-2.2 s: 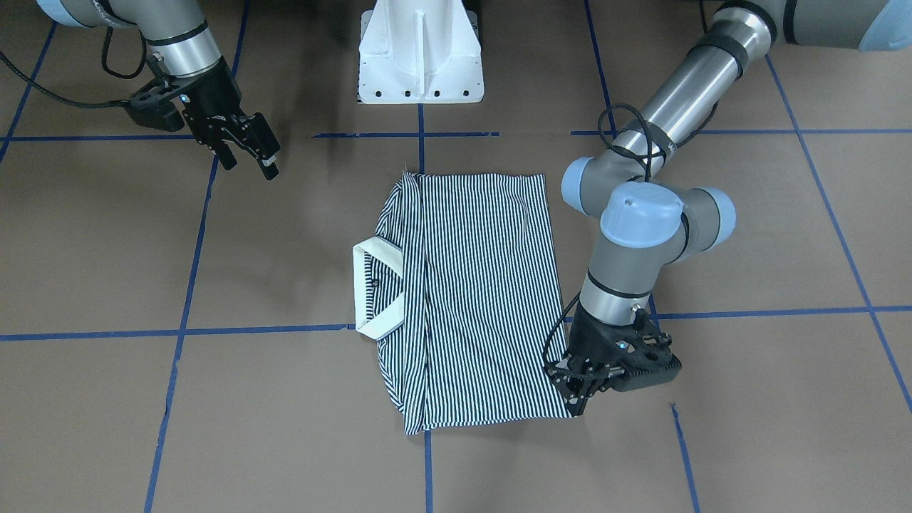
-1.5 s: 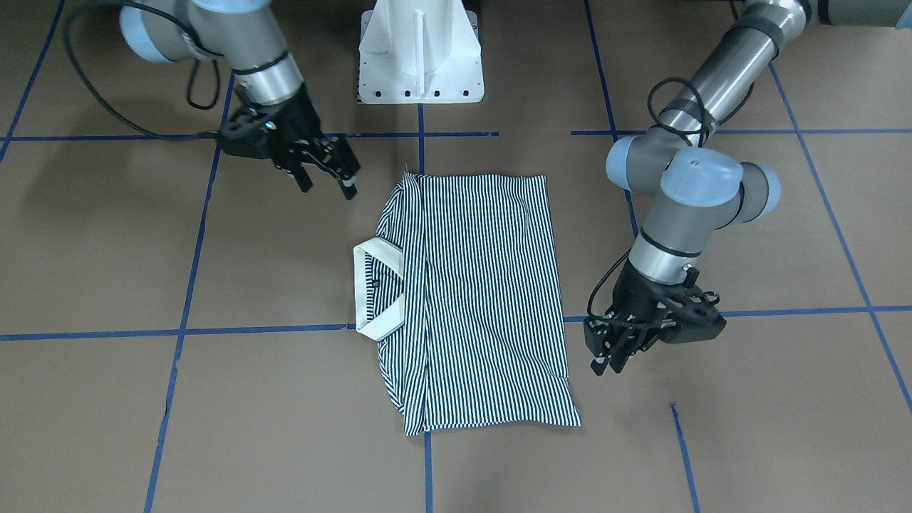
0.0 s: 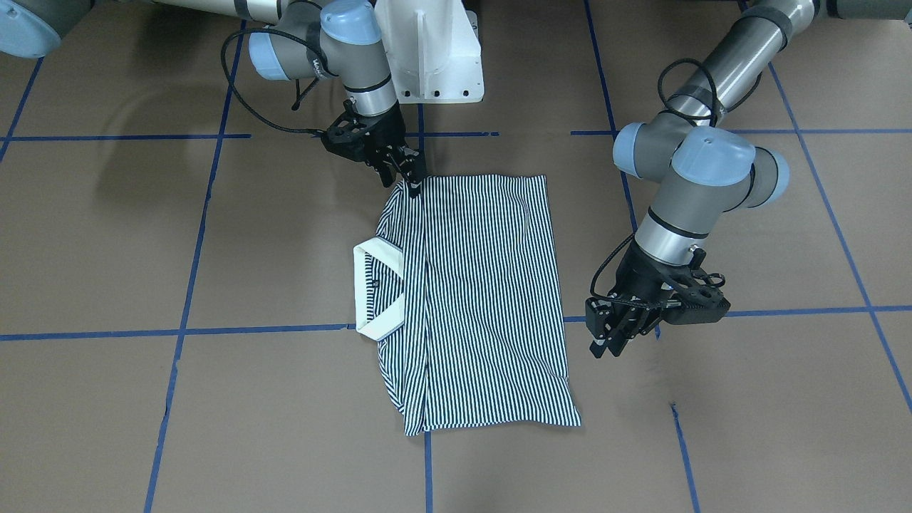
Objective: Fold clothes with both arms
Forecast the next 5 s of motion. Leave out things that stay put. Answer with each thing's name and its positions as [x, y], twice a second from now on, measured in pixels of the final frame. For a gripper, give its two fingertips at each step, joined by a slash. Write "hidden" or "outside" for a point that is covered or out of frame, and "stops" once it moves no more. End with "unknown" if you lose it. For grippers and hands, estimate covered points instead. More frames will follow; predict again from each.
striped shirt with white collar: [465, 301] [462, 298] [459, 294] [457, 291] [453, 285] [453, 285] [453, 285] [450, 276] [440, 252] [430, 228] [429, 244]
robot's left gripper: [611, 356]/[594, 357] [612, 355]/[595, 357] [609, 353]/[592, 354] [550, 265]/[535, 267] [520, 188]/[504, 191] [517, 170]/[499, 176] [518, 161]/[500, 167] [516, 157]/[501, 162] [505, 156]/[505, 156] [492, 115]/[492, 115] [499, 146]/[499, 146]
robot's right gripper: [416, 197]/[390, 187] [408, 197]/[400, 193] [406, 192]/[405, 192] [384, 177]/[383, 177] [381, 173]/[380, 172] [382, 172]/[380, 172] [381, 172]/[380, 172] [382, 172]/[381, 171] [382, 170]/[381, 170] [370, 119]/[369, 118] [364, 134]/[362, 133]

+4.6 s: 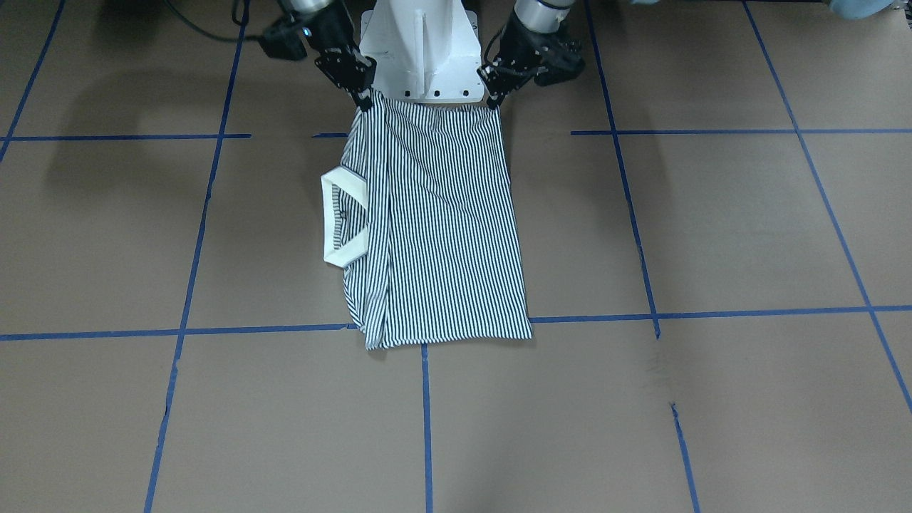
striped shirt with white collar: [429, 225] [429, 247] [429, 267] [426, 275] stops
robot's left gripper: [491, 110]/[491, 110] [501, 158]/[500, 158] [516, 242]/[515, 242] [522, 318]/[522, 318] [589, 374]/[553, 384] [670, 352]/[619, 350] [865, 326]/[805, 311] outside outside outside outside
robot's right gripper: [368, 112]/[366, 111] [363, 145]/[362, 144] [362, 233]/[360, 232] [375, 336]/[363, 329] [352, 400]/[312, 376] [228, 412]/[180, 390] outside outside outside outside outside

